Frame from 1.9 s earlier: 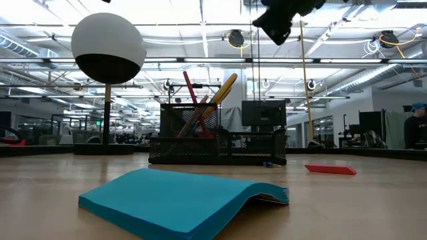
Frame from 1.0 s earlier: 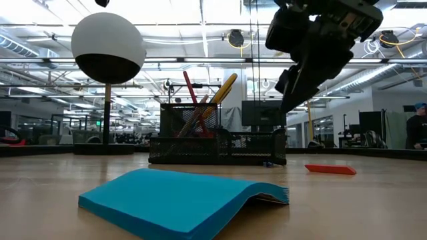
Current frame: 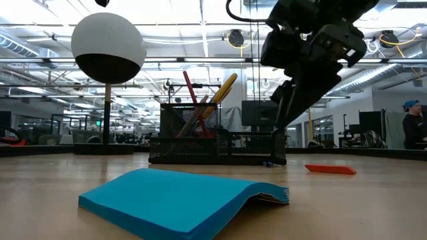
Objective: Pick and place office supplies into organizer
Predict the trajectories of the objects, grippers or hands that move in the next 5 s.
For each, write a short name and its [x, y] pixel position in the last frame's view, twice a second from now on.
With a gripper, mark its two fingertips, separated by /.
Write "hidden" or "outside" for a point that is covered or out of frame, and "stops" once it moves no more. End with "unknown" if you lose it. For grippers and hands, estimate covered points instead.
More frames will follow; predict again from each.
black mesh desk organizer: [215, 139] [214, 139] [207, 139] [203, 139] [198, 139] [194, 139] stops
robot's right gripper: [285, 115]/[277, 123] [297, 153]/[288, 159] [280, 150]/[275, 154] [267, 130]/[263, 135] [277, 149]/[271, 151] [272, 147]/[266, 148] [277, 158]/[270, 158] [274, 157]/[268, 157] [275, 156]/[269, 157] [273, 158]/[267, 158] [272, 164]/[266, 164]

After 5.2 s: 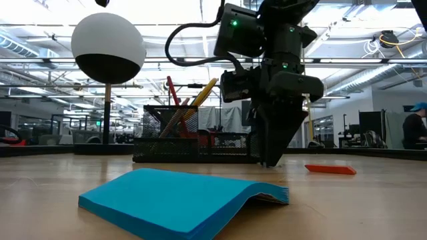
robot's right gripper: [271, 167]/[265, 167] [273, 169]/[268, 169] [272, 169]/[271, 169] [272, 166]/[271, 166] [270, 147]/[270, 147] [270, 140]/[270, 141] [269, 140]/[272, 143] [275, 143]/[279, 146] [264, 143]/[270, 145] [288, 159]/[294, 161] [280, 157]/[290, 162]

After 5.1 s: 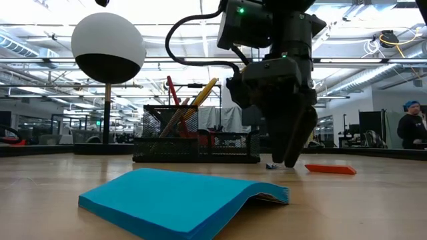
blue pen: [276, 166] [276, 166] [276, 166] [276, 166] [276, 166] [276, 166] [276, 166] [276, 167] [278, 167] [276, 162] [249, 140]
robot's right gripper: [276, 157]/[287, 162] [267, 159]/[278, 162] [269, 166]/[279, 167] [291, 192]/[298, 185] [294, 194]/[301, 185] [292, 192]/[298, 186] [295, 192]/[298, 190] [295, 190]/[297, 189] [286, 174]/[287, 174] [276, 158]/[277, 159] [246, 136]/[248, 138]

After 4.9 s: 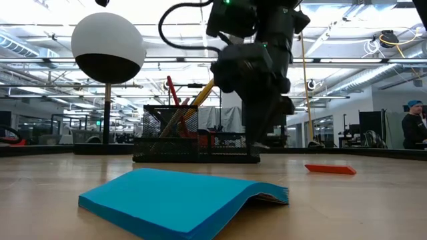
blue pen: [258, 144] [216, 124] [175, 103] [178, 110] [180, 111] [180, 111] [182, 112] [183, 114] stops
robot's right gripper: [253, 140]/[255, 141] [202, 112]/[204, 115] [175, 99]/[177, 101] [177, 103]/[179, 104] [181, 105]/[183, 106] [180, 104]/[184, 107] [179, 103]/[184, 107] [175, 99]/[182, 104] [203, 112]/[208, 114] [266, 96]/[272, 99] [294, 97]/[303, 101]

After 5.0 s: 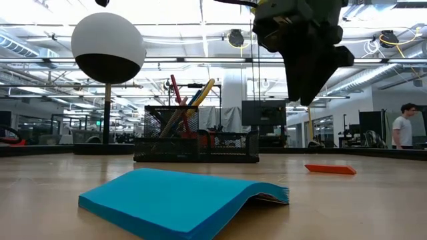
robot's right gripper: [294, 97]/[303, 101] [295, 97]/[307, 101] [304, 103]/[314, 106] [319, 115]/[327, 117] [320, 114]/[326, 117] [329, 131]/[336, 132] [329, 141]/[334, 140] [339, 168]/[344, 167] [344, 170]/[348, 169] [351, 177]/[353, 176] [356, 178]/[357, 176]

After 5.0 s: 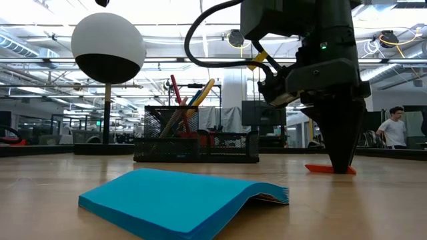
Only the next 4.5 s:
orange box cutter: [330, 169] [331, 168] [303, 151] [256, 123] [209, 95] [187, 95] [174, 108] [176, 113] [174, 132] [171, 148]
robot's right gripper: [356, 178]/[357, 176] [346, 162]/[347, 161] [332, 150]/[333, 151] [268, 113]/[270, 117] [216, 92]/[220, 96] [194, 92]/[197, 96] [180, 105]/[184, 108] [183, 110]/[186, 113] [181, 109]/[188, 115] [178, 107]/[187, 114]

